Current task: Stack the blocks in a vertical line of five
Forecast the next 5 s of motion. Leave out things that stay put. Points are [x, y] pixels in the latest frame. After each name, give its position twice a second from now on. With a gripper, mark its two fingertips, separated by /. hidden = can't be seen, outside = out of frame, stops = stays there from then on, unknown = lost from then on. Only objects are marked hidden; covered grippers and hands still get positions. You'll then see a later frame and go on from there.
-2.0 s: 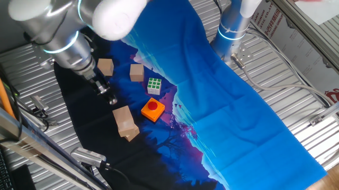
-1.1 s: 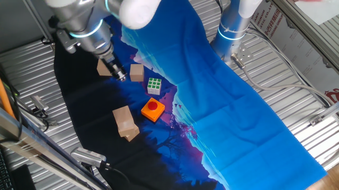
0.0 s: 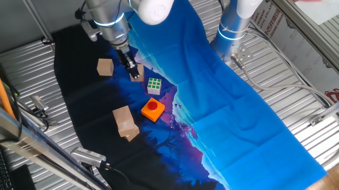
wooden cube block: [137, 73] [137, 73] [137, 73] [138, 74] [139, 74] [139, 74] [139, 74] [139, 74] [138, 73] [136, 69] [131, 67]
gripper: [135, 78]/[130, 71] [136, 77]/[130, 63] [138, 76]/[131, 63] [139, 79]/[134, 67] [141, 77]/[134, 65] [141, 78]/[133, 64] [141, 80]/[133, 65] [140, 79]/[134, 67] [140, 78]/[134, 68] [138, 73]/[132, 63] [132, 69]/[126, 59]

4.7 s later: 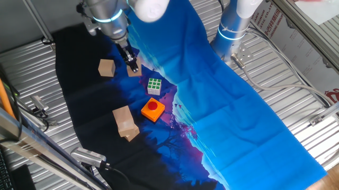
wooden cube block: [134, 67] [129, 66] [123, 69] [120, 77] [117, 85] [118, 97] [118, 101] stops
gripper: [136, 72]/[130, 61] [129, 70]/[123, 59] [123, 74]/[117, 63] [120, 82]/[115, 68] [116, 92]/[112, 78] [117, 103]/[114, 88] [117, 107]/[114, 91] [116, 108]/[113, 93] [116, 107]/[113, 92] [118, 107]/[112, 92] [120, 106]/[110, 93]

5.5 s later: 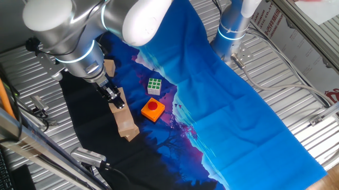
wooden cube block: [117, 100] [117, 103] [118, 106] [118, 109] [119, 111] stops
gripper: [120, 105]/[109, 93] [121, 109]/[110, 96] [121, 114]/[111, 100] [121, 116]/[111, 102] [122, 118]/[112, 104] [122, 117]/[112, 104] [122, 118]/[108, 100] [124, 109]/[109, 91] [123, 95]/[111, 84] [129, 76]/[126, 74] [133, 75]/[133, 75]

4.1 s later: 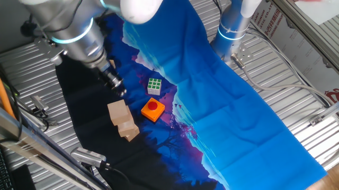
gripper: [123, 94]/[111, 83] [129, 75]/[126, 74] [133, 75]/[133, 75] [139, 78]/[139, 78] [142, 79]/[142, 79] [141, 80]/[141, 80] [141, 80]/[141, 80] [141, 79]/[141, 79] [141, 80]/[141, 80] [141, 80]/[139, 77] [135, 76]/[132, 74]

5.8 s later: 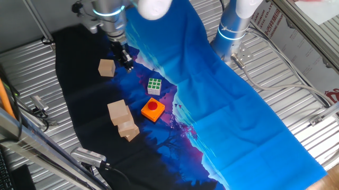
gripper: [128, 72]/[123, 67] [118, 71]/[110, 65] [115, 70]/[107, 64] [114, 70]/[106, 62] [115, 69]/[105, 62] [118, 68]/[102, 63] [120, 66]/[100, 65] [119, 67]/[102, 68] [117, 66]/[100, 66] [116, 65]/[99, 63] [116, 65]/[99, 63]

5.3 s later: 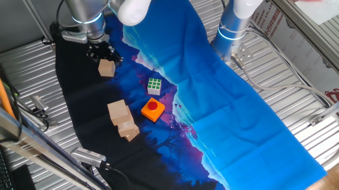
wooden cube block: [106, 68] [106, 68] [106, 68] [106, 68] [106, 68] [106, 68] [106, 67] [106, 65] [103, 64] [99, 60] [96, 53]
gripper: [117, 65]/[98, 62] [115, 67]/[100, 61] [115, 67]/[101, 61] [114, 70]/[99, 64] [113, 71]/[100, 65] [112, 71]/[101, 66] [112, 70]/[101, 64] [111, 67]/[101, 61] [107, 67]/[97, 59] [100, 65]/[91, 54] [99, 57]/[91, 46]

